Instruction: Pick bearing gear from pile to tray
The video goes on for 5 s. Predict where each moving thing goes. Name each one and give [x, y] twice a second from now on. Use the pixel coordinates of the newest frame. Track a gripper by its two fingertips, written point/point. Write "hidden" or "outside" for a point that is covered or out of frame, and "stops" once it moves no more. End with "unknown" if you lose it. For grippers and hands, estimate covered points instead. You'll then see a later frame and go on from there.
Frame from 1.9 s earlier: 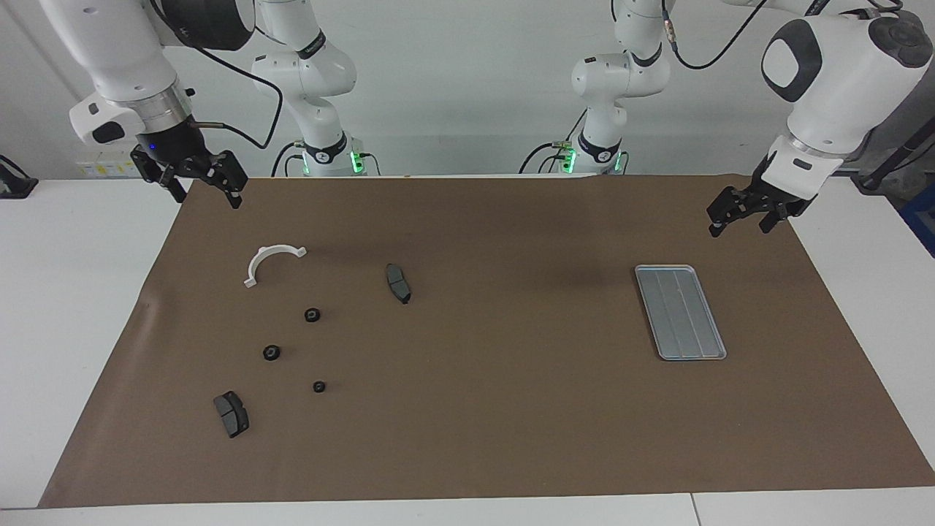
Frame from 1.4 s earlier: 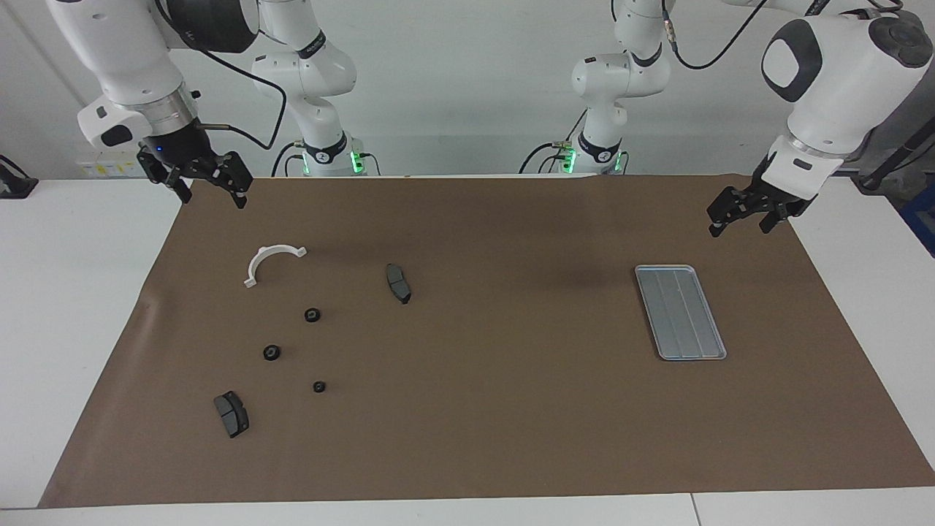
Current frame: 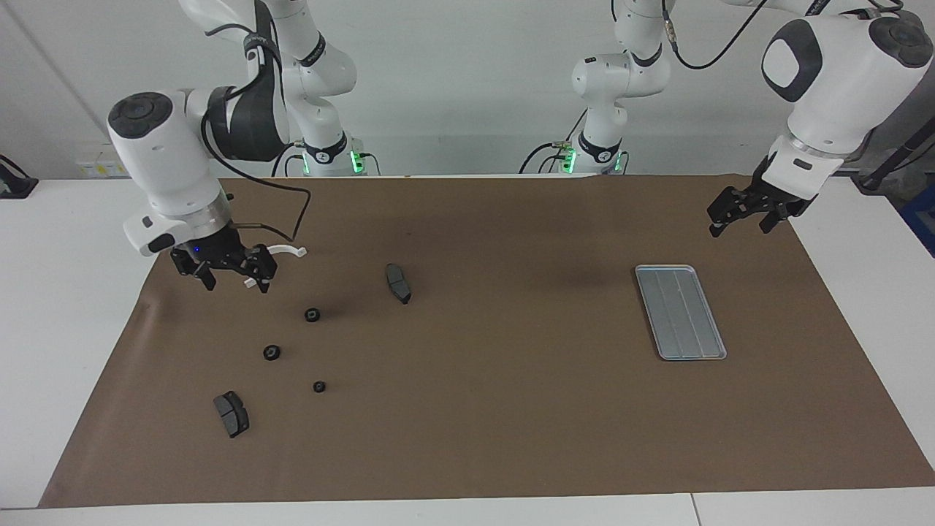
small black bearing gear: [318, 387] [318, 387] [318, 387] [318, 387] [318, 387] [318, 387] [318, 387] [319, 386] [329, 371] [418, 326] [476, 319]
robot's right gripper: [215, 289]/[264, 292] [261, 347]/[308, 345] [295, 376]/[339, 371] [295, 381]/[339, 376] [303, 384]/[336, 380] [308, 385]/[333, 382] [308, 385]/[332, 383] [312, 387]/[323, 386] [321, 369]/[332, 369] [414, 324]/[425, 325] [477, 322]/[487, 324]

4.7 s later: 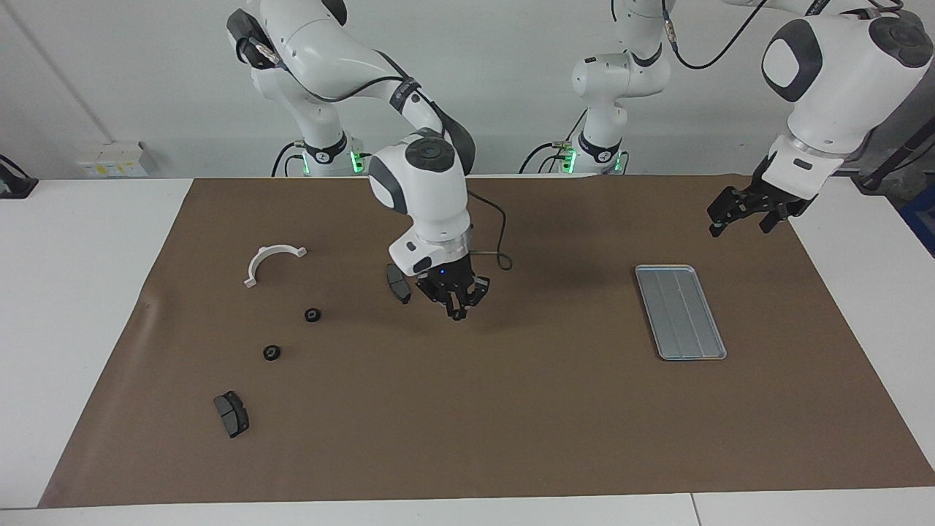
small black bearing gear: [459, 314] [492, 324] stops
robot's left gripper: [718, 232]/[765, 228] [715, 232]/[762, 228] [709, 234]/[756, 231] [673, 248]/[721, 246] [585, 276]/[631, 275] [508, 311]/[552, 309] [481, 332]/[523, 331] [471, 328]/[511, 327] [470, 327]/[508, 326] [481, 329]/[499, 329] [486, 329]/[496, 329]
robot's right gripper: [453, 315]/[464, 316] [487, 324]/[497, 326] [483, 321]/[498, 324] [455, 318]/[495, 327] [351, 327]/[398, 334] [267, 340]/[316, 338] [248, 351]/[292, 343] [248, 352]/[290, 342] [255, 356]/[284, 349] [263, 356]/[280, 352] [272, 353]/[288, 350]

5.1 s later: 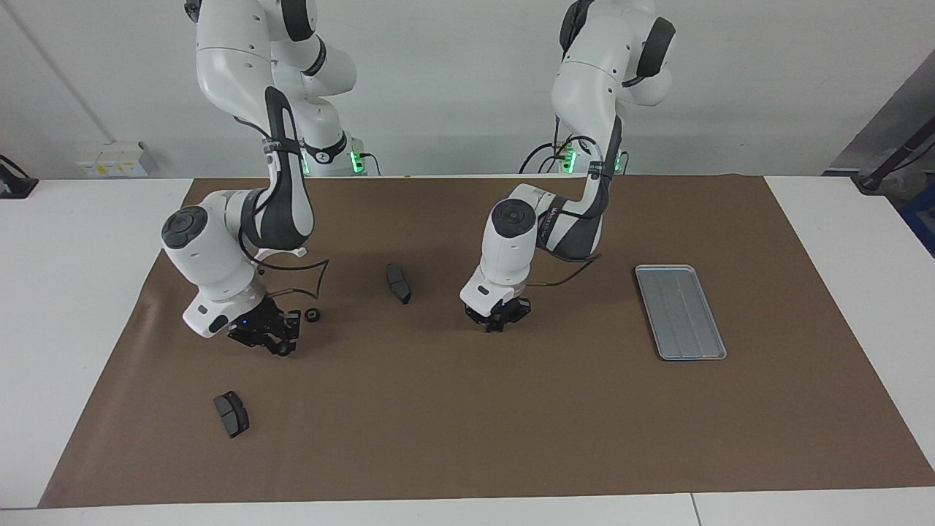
small black bearing gear: [494, 327] [595, 342] [667, 332] stops
black bearing gear: [282, 349] [338, 333] [434, 313] [482, 319] [486, 328] stops
robot's left gripper: [488, 330]/[498, 330] [587, 346]/[598, 344] [667, 335]/[677, 335] [664, 331]/[686, 332] [652, 329]/[694, 331] [590, 330]/[631, 326] [514, 327]/[556, 323] [483, 336]/[525, 335] [467, 333]/[508, 333] [468, 329]/[502, 330] [471, 331]/[496, 332]
robot's right gripper: [275, 351]/[291, 348] [327, 335]/[344, 334] [430, 309]/[446, 312] [478, 321]/[492, 324] [479, 328]/[494, 331] [455, 326]/[493, 334] [372, 321]/[417, 328] [299, 322]/[345, 315] [288, 317]/[329, 307] [291, 312]/[328, 301] [295, 314]/[324, 305]

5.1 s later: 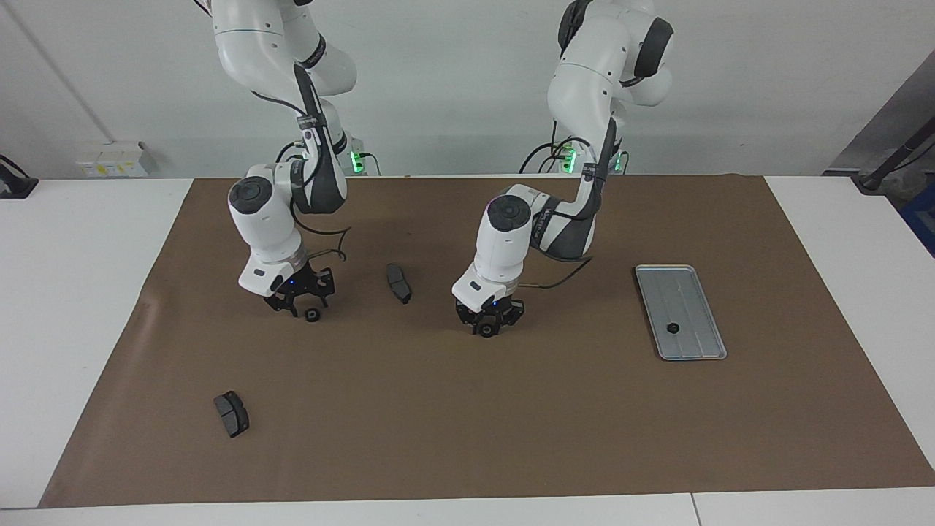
black bearing gear: [486, 330] [485, 330] [578, 337] [682, 332] [673, 301] [672, 291] stops
black bearing gear: [313, 314] [313, 314] [318, 315] [345, 312] [432, 310] [469, 320] [474, 325] stops
robot's left gripper: [473, 331]/[494, 332] [477, 331]/[492, 331] [564, 355]/[580, 353] [683, 330]/[699, 331] [669, 294]/[684, 295] [659, 287]/[698, 293] [626, 302]/[667, 302] [561, 314]/[604, 313] [488, 330]/[530, 330] [466, 324]/[508, 328] [457, 325]/[494, 329]
robot's right gripper: [296, 314]/[324, 305] [300, 314]/[319, 309] [305, 314]/[316, 311] [335, 305]/[349, 304] [432, 303]/[444, 304] [468, 316]/[479, 318] [469, 321]/[486, 324] [428, 324]/[467, 331] [333, 321]/[379, 328] [247, 297]/[295, 304] [190, 235]/[241, 241]

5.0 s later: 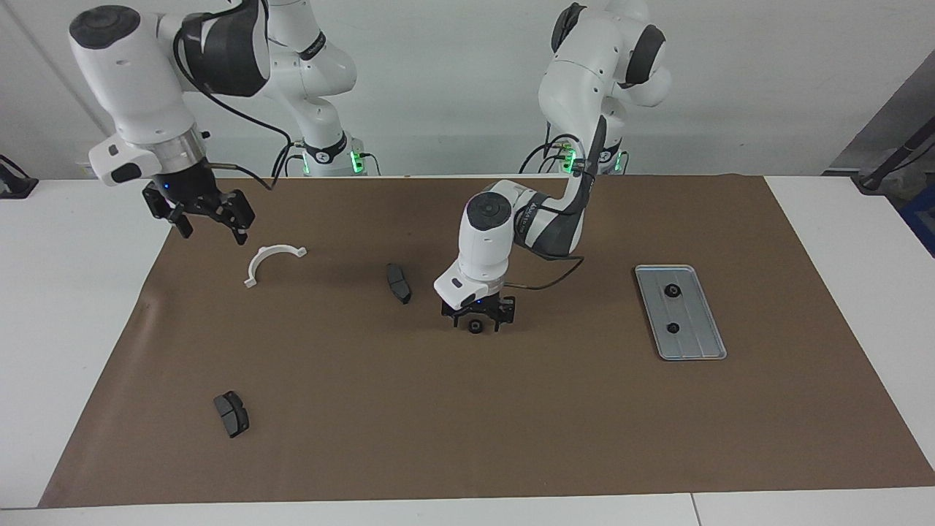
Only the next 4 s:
black bearing gear: [475, 326] [475, 326] [476, 326] [505, 333] [563, 341] [663, 326] [692, 315] stops
robot's left gripper: [457, 325]/[494, 329] [462, 327]/[493, 330] [468, 329]/[487, 331] [471, 329]/[486, 331] [559, 348]/[575, 347] [664, 322]/[679, 322] [690, 317]/[704, 317] [684, 313]/[720, 313] [711, 262]/[759, 263]
robot's right gripper: [188, 231]/[239, 237] [178, 201]/[230, 207] [182, 200]/[232, 205] stops

